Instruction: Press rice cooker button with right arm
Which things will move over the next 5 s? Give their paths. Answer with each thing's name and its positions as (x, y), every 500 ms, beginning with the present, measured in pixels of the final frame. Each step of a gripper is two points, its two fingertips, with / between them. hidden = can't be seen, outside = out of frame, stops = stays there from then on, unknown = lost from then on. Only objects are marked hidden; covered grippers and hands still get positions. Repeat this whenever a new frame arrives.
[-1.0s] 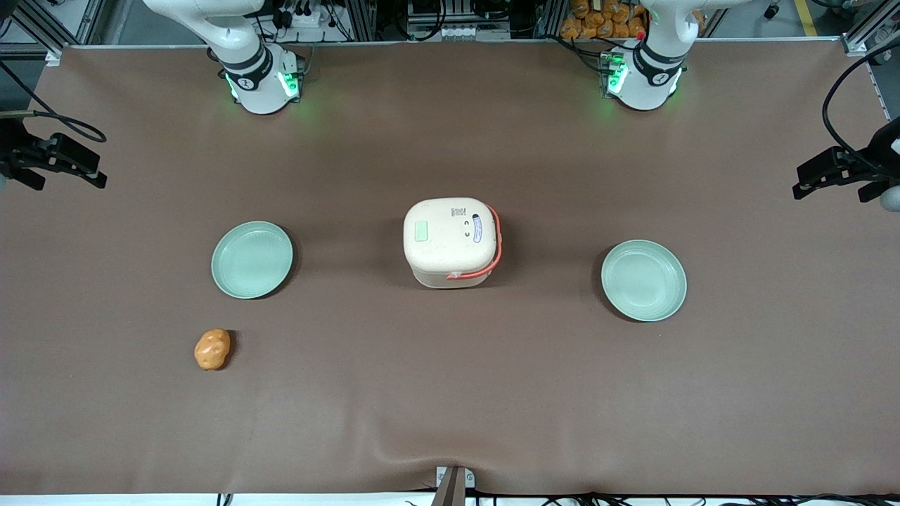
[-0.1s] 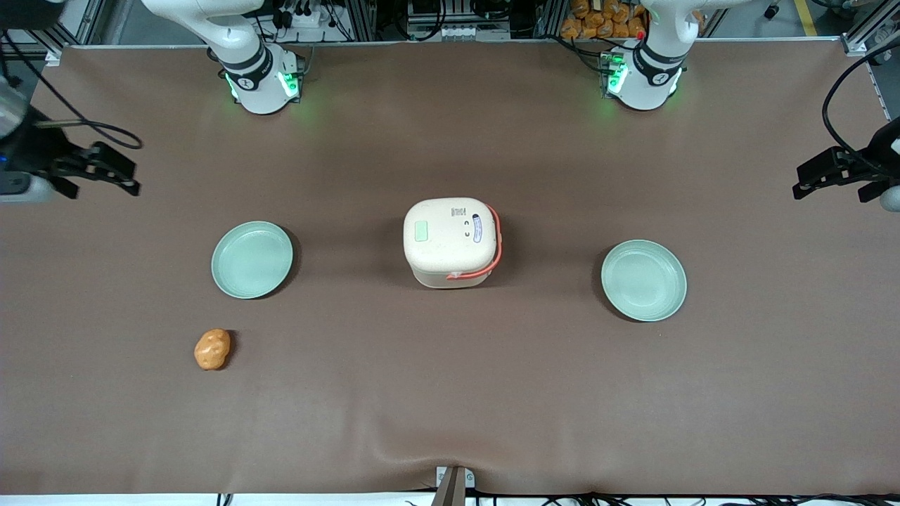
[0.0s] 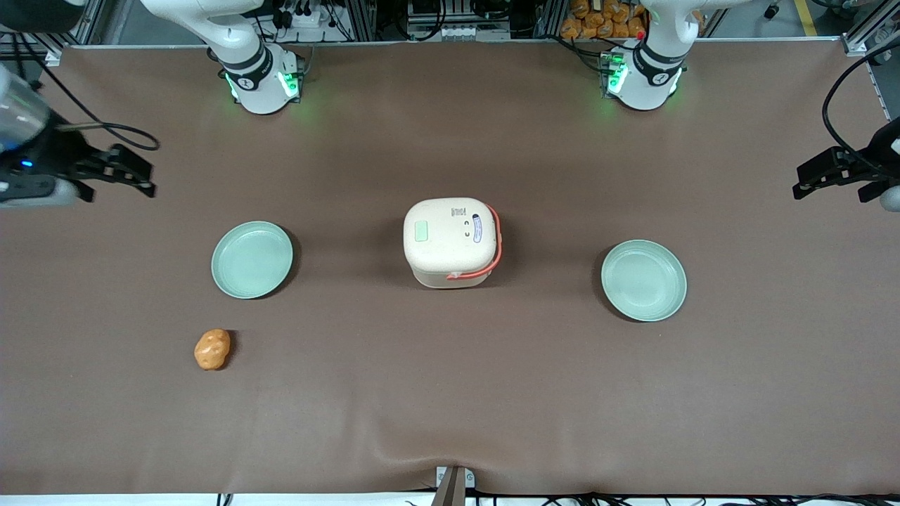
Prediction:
gripper: (94, 197)/(150, 193) (226, 212)/(253, 208) (333, 222)/(333, 222) (394, 224)/(395, 224) (410, 229)/(411, 228) (423, 225)/(423, 225) stops

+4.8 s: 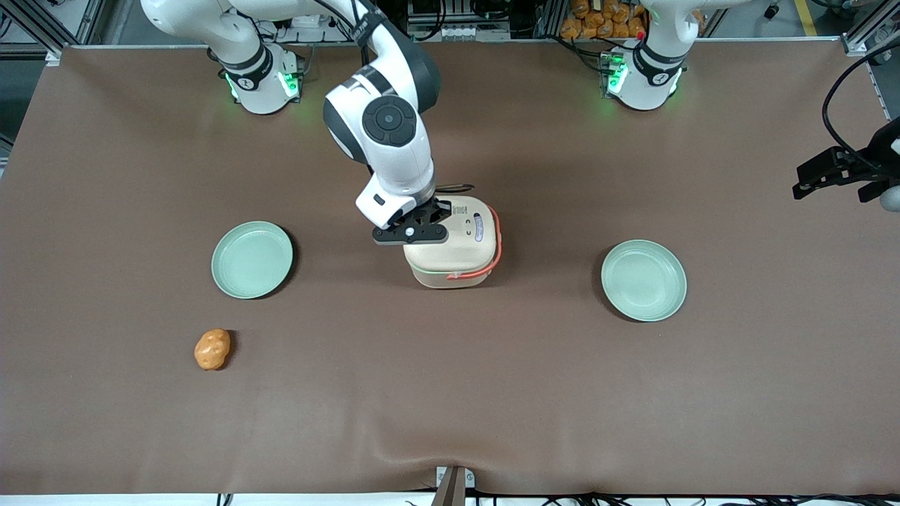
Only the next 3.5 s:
white rice cooker lid: (451, 233) (467, 225) (482, 216) (489, 212) stops
gripper: (422, 229)/(423, 229) (388, 228)/(400, 229) (304, 191)/(348, 192) (159, 174)/(219, 172) (47, 184)/(108, 181) (40, 181)/(99, 178) (56, 168)/(112, 163) (54, 169)/(111, 163)

